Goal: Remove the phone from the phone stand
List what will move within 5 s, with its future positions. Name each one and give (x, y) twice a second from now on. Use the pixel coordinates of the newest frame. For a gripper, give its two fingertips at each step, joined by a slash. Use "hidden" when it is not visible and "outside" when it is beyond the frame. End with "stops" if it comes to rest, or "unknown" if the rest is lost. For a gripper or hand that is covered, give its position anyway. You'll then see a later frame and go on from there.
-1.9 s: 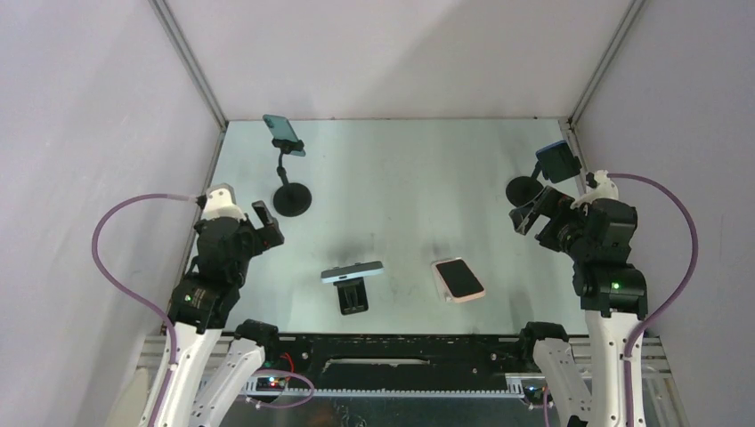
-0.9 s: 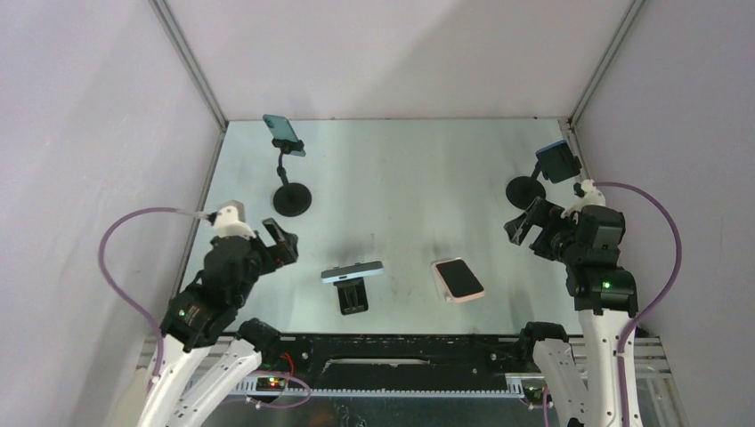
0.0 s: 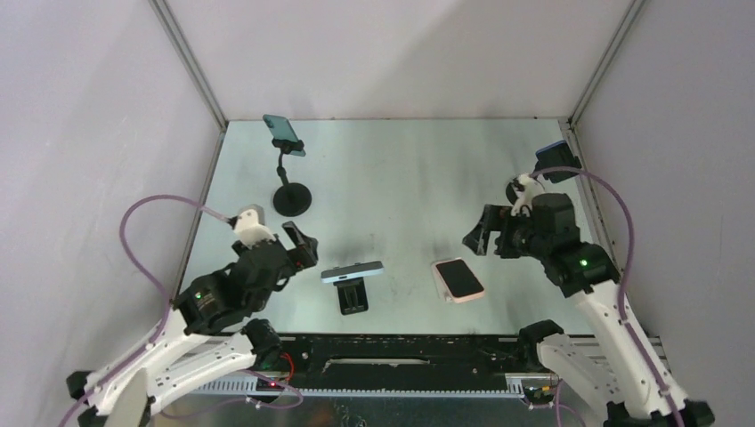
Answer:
robot's left gripper: (282, 251)/(315, 240) (253, 239)/(290, 229) (241, 239)/(280, 231) stops
robot's right gripper: (465, 239)/(495, 240) (442, 248)/(477, 243) (443, 254)/(479, 250) (445, 244)/(481, 243) (438, 266)/(474, 261) (438, 271)/(474, 266) (437, 276)/(473, 270) (439, 281)/(475, 273) stops

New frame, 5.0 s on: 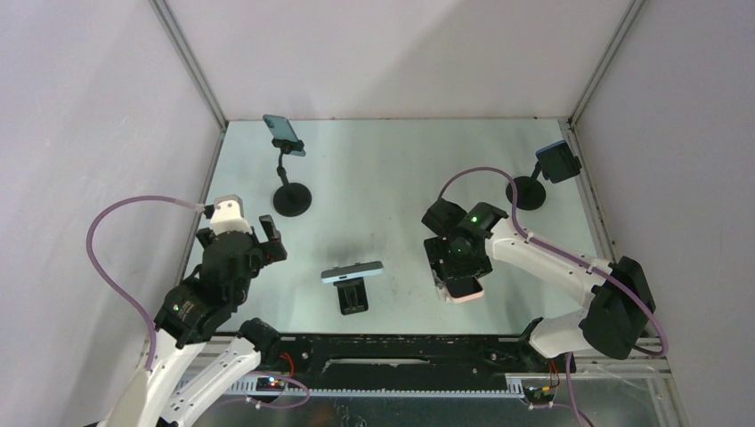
pink-cased phone: (459, 280) (459, 278) (458, 271) (455, 251) (449, 223) (440, 209) (440, 219) stops
robot's right gripper: (442, 285)/(472, 278) (442, 285)/(472, 277) (441, 277)/(471, 270) (438, 254)/(468, 247) (433, 226)/(461, 222) (426, 212)/(452, 210) (425, 214)/(453, 214) (425, 213)/(455, 213) (427, 194)/(460, 193) (406, 237)/(437, 226) (405, 256)/(430, 244)

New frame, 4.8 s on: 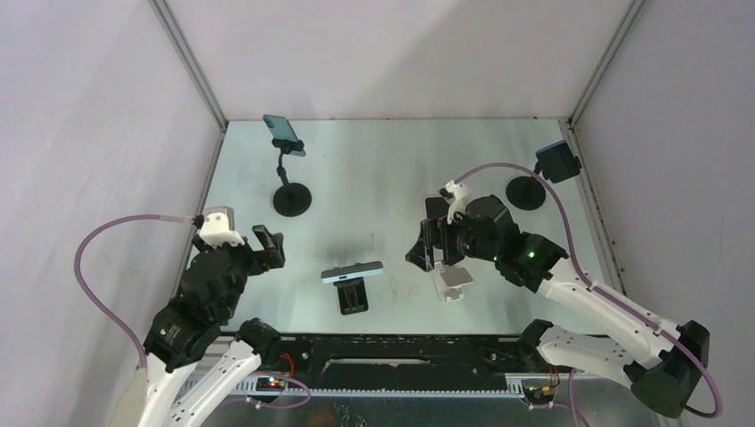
robot's right gripper: (407, 255)/(433, 244) (398, 254)/(422, 245) (381, 249)/(402, 241) (387, 258)/(402, 252) (386, 254)/(394, 248) (385, 251)/(388, 248) (384, 259)/(387, 253) (381, 261)/(383, 253) (378, 264)/(381, 255) (375, 268)/(376, 258) (374, 267)/(374, 259)

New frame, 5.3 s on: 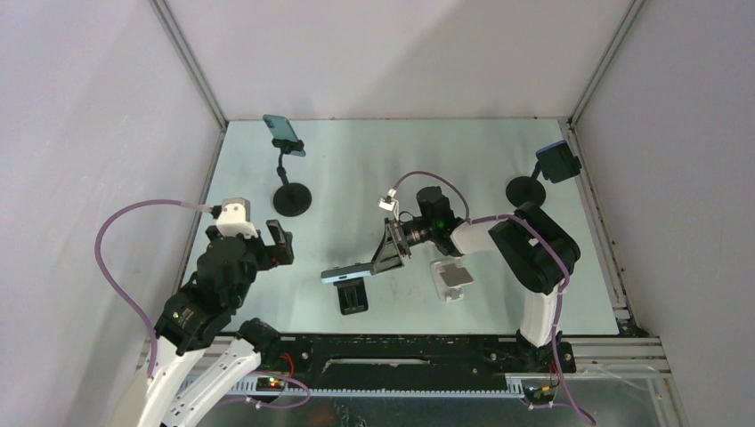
light blue-cased phone: (352, 272) (352, 272) (352, 272) (352, 272) (352, 271) (356, 267) (365, 259) (376, 249) (386, 261) (389, 275) (392, 288)
robot's left gripper: (252, 236)/(289, 233) (252, 236)/(290, 233) (252, 236)/(290, 233) (252, 236)/(290, 233) (250, 236)/(288, 233) (249, 231)/(287, 230) (278, 217)/(312, 227) (317, 215)/(343, 230) (367, 228)/(378, 249) (391, 251)/(400, 274) (399, 259)/(405, 283)
robot's right gripper: (370, 271)/(371, 262) (368, 273)/(369, 264) (367, 273)/(368, 265) (367, 273)/(367, 266) (366, 271)/(367, 264) (371, 259)/(372, 250) (376, 247)/(380, 239) (387, 238)/(395, 229) (404, 252)/(408, 238) (409, 265)/(415, 254) (411, 275)/(414, 262)

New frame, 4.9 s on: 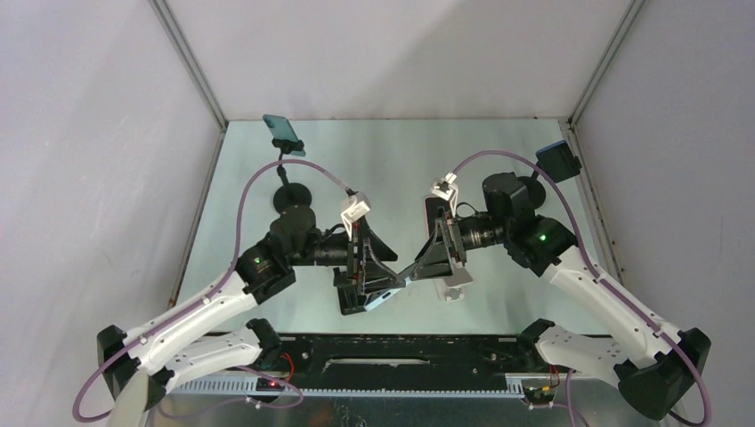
light blue-cased phone: (392, 288) (395, 289) (398, 291) (398, 290) (401, 289) (402, 287) (404, 284) (406, 242) (401, 219) stops
robot's left gripper: (398, 258)/(405, 282) (408, 273)/(410, 299) (412, 276)/(413, 301) (412, 277)/(415, 301) (414, 281)/(416, 299) (415, 281)/(418, 299) (409, 281)/(416, 298) (401, 238)/(423, 247) (391, 213)/(416, 215) (388, 214)/(412, 212) (392, 220)/(415, 216)
robot's right gripper: (411, 275)/(415, 261) (412, 277)/(415, 263) (414, 279)/(416, 264) (414, 279)/(417, 263) (414, 277)/(418, 261) (417, 276)/(421, 260) (426, 254)/(441, 235) (443, 248)/(469, 235) (460, 261)/(489, 250) (469, 270)/(498, 261) (470, 273)/(499, 263)

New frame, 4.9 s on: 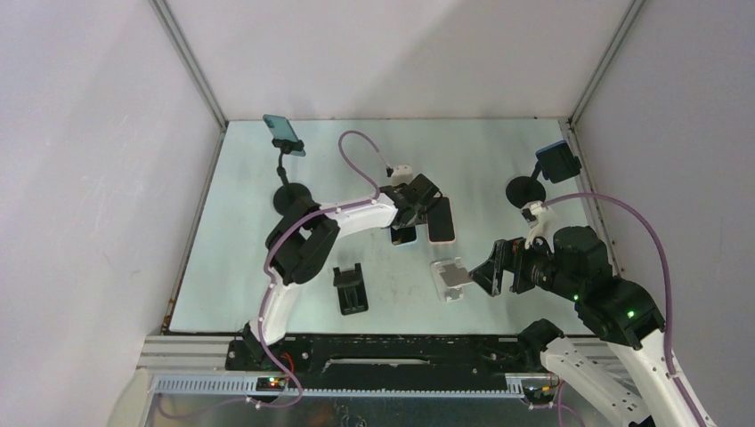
robot's left gripper: (391, 221)/(414, 217) (390, 220)/(418, 215) (384, 215)/(415, 210) (354, 189)/(390, 183) (269, 221)/(306, 220) (265, 238)/(303, 241) (262, 245)/(299, 247) stops
robot's right gripper: (470, 272)/(499, 263) (470, 273)/(500, 263) (472, 268)/(502, 258) (476, 260)/(507, 256) (497, 259)/(530, 266) (506, 236)/(543, 246) (533, 171)/(572, 186) (541, 145)/(577, 160) (525, 148)/(566, 138) (530, 142)/(569, 126) (535, 147)/(574, 133)

